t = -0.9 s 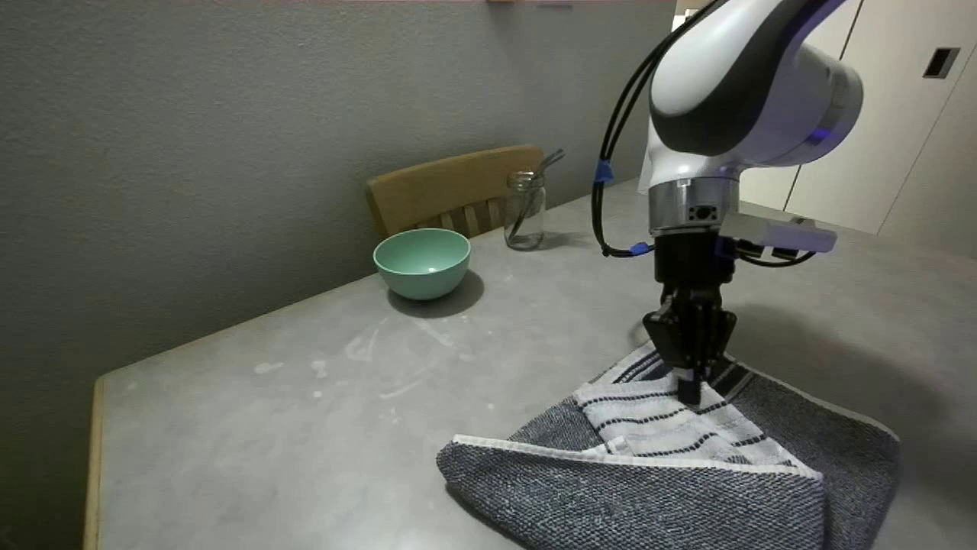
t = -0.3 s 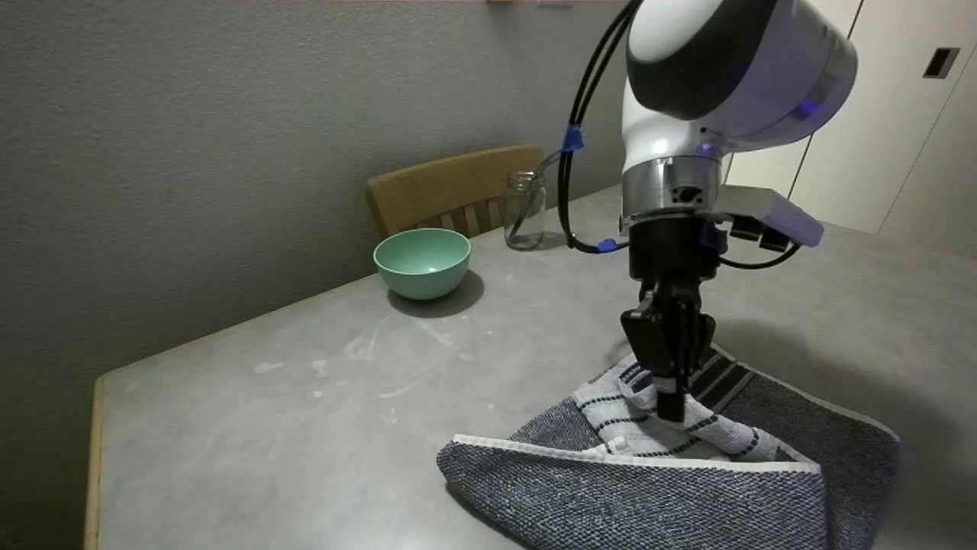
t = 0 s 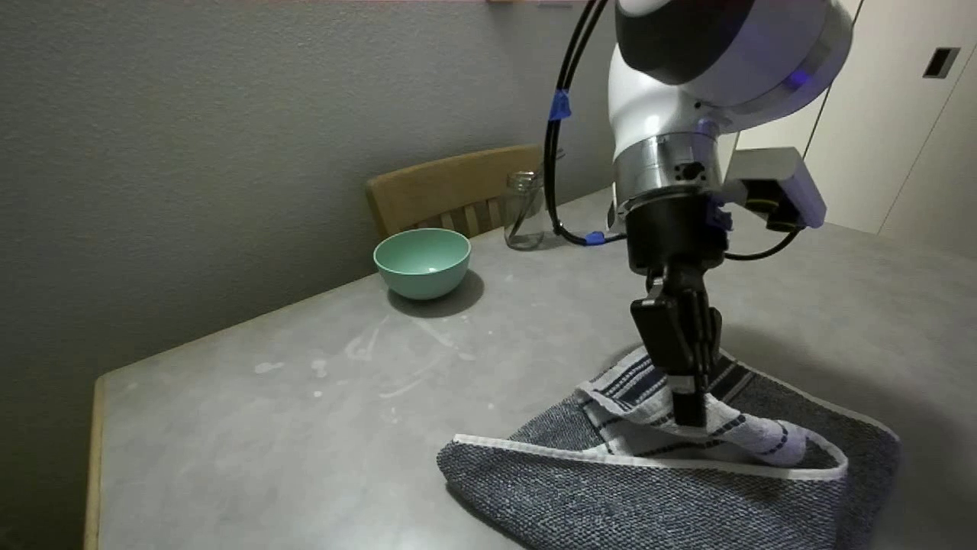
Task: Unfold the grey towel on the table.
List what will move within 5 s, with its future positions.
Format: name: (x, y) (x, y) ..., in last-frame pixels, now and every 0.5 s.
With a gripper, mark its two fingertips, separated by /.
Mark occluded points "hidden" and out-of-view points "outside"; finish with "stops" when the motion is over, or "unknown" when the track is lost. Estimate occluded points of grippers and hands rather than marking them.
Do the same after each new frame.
gripper: (695, 424)/(693, 424) (682, 454)/(680, 454) outside outside outside (651, 492)/(588, 502) (701, 410)/(642, 403) (733, 406)/(678, 404) (770, 431)/(716, 444) (773, 409)/(717, 425) (777, 383)/(722, 401)

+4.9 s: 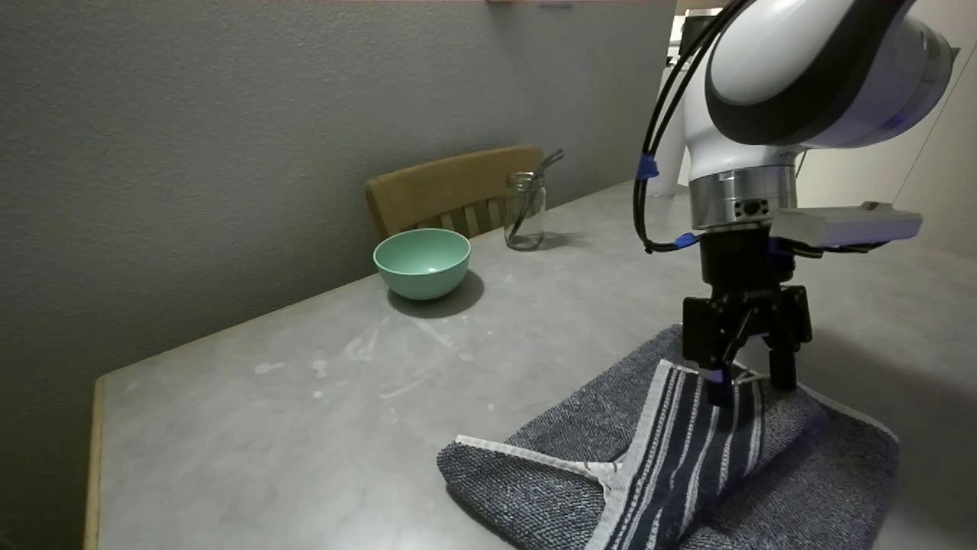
grey striped towel: (690, 477) (690, 477) (684, 481) (656, 497) (636, 506) (624, 501) (647, 471) (669, 441) (683, 424) stops
gripper: (780, 387)/(725, 405) (755, 379)/(704, 394) (745, 395)/(701, 410) (721, 404)/(701, 410) (699, 409)/(698, 409) (684, 388)/(682, 389) (697, 339)/(695, 339) (724, 325)/(722, 325) (749, 316)/(737, 316) (759, 307)/(712, 309) (814, 262)/(738, 260)

